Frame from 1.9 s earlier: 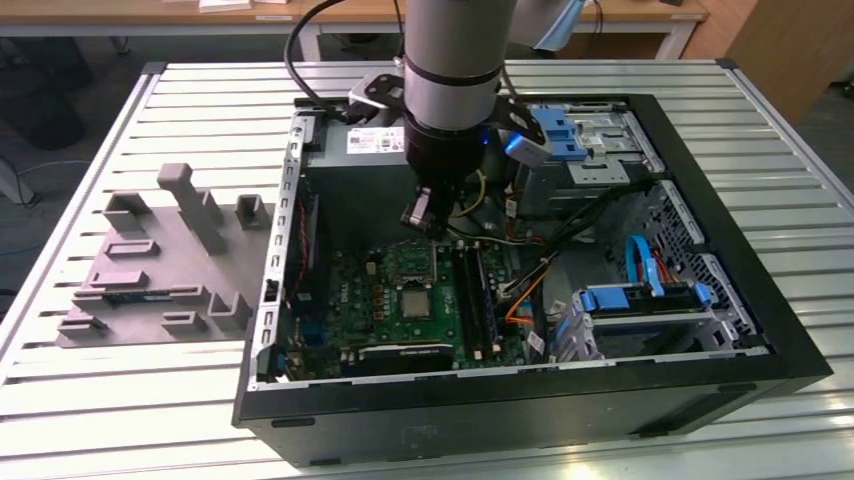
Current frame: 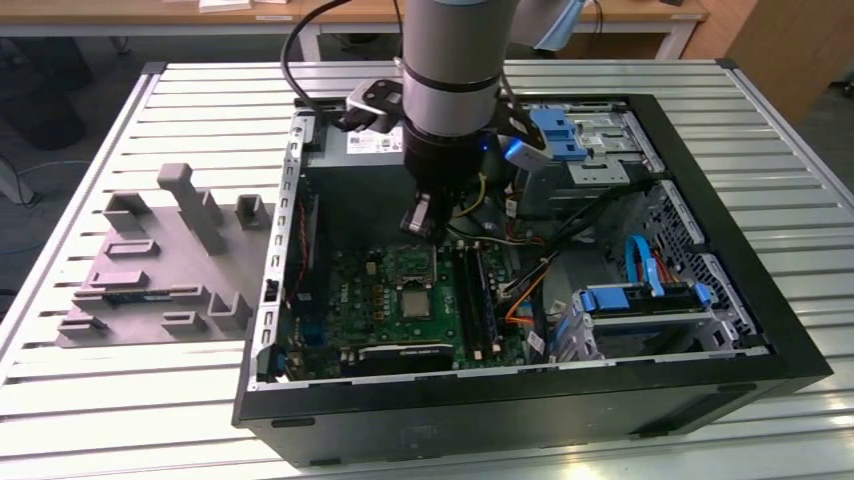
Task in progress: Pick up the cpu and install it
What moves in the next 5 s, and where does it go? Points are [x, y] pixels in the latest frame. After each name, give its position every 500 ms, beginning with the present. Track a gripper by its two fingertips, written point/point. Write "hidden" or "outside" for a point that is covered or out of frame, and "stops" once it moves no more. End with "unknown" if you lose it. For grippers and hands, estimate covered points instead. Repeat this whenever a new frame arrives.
metal CPU socket cover plate: [414, 263] [414, 265] [414, 267] [414, 271] [414, 279] [414, 295] [415, 304] stops
gripper: [437, 244]/[437, 245] [437, 248]/[437, 248] [437, 251]/[437, 251] [437, 254]/[437, 254] [437, 257]/[437, 257] [437, 260]/[437, 260] [437, 263]/[437, 264] stops

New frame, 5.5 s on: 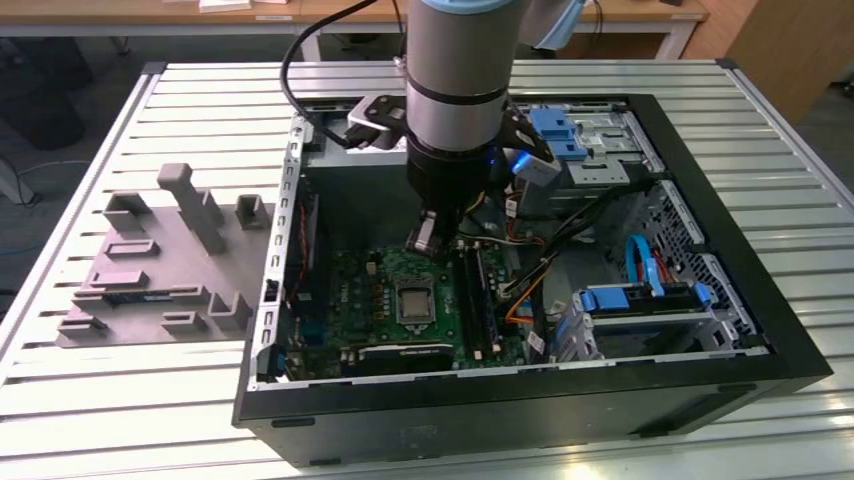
gripper: [443, 262]/[442, 263] [448, 257]/[447, 257] [453, 253]/[453, 253] [454, 250]/[454, 251] [455, 246]/[455, 246] stops

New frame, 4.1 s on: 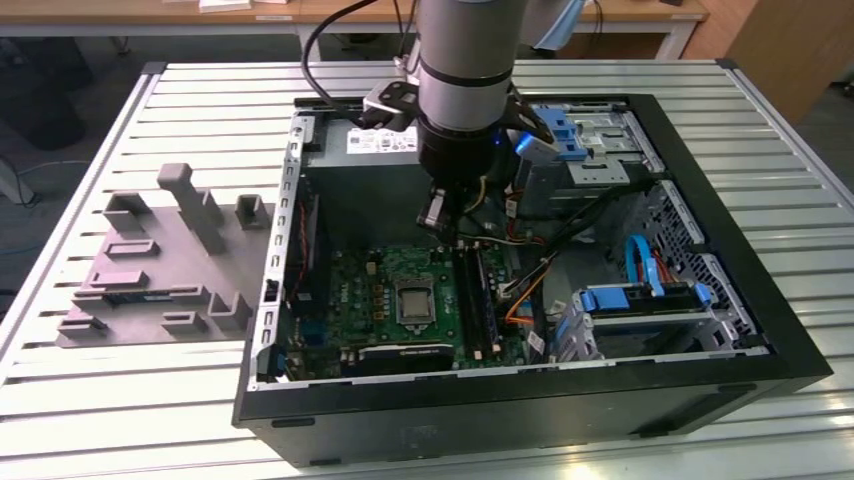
gripper: [449, 242]/[449, 243] [449, 244]/[449, 244] [449, 246]/[449, 246] [449, 249]/[449, 249] [450, 252]/[450, 252] [450, 253]/[450, 253] [450, 253]/[450, 253] [450, 253]/[450, 253] [449, 256]/[449, 257] stops

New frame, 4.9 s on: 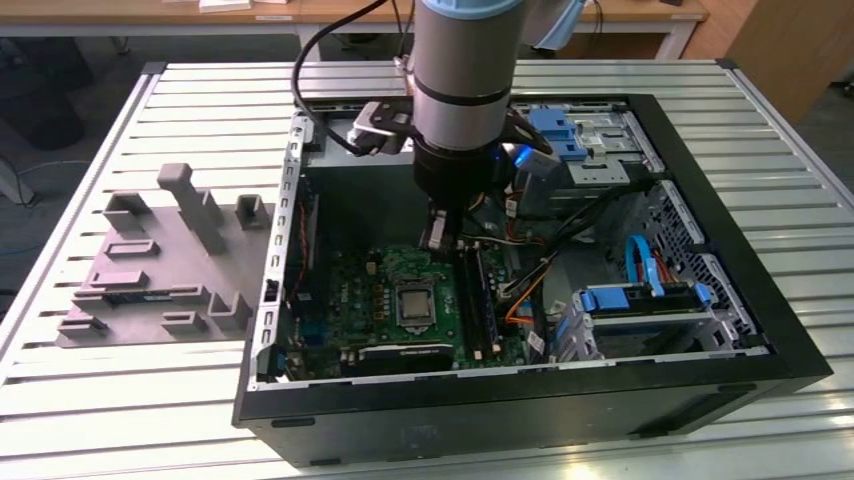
CPU socket locking lever: [439, 264] [439, 265] [439, 266] [439, 268] [439, 270] [439, 273] [439, 277] [439, 280] [440, 283] stops
gripper: [447, 260]/[447, 261] [447, 262]/[447, 262] [447, 263]/[447, 264] [446, 265]/[446, 265] [445, 269]/[445, 270] [445, 272]/[445, 273] [445, 278]/[445, 278] [445, 282]/[445, 283] [445, 287]/[445, 287] [445, 292]/[445, 292] [445, 296]/[445, 296]

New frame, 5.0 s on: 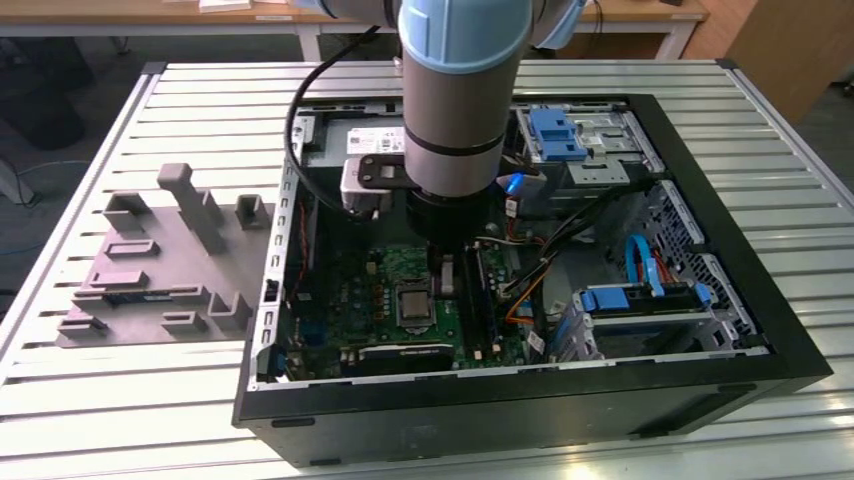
gripper: [445, 296]/[445, 296] [445, 299]/[445, 299] [445, 300]/[445, 301] [446, 306]/[446, 306] [446, 312]/[446, 312] stops

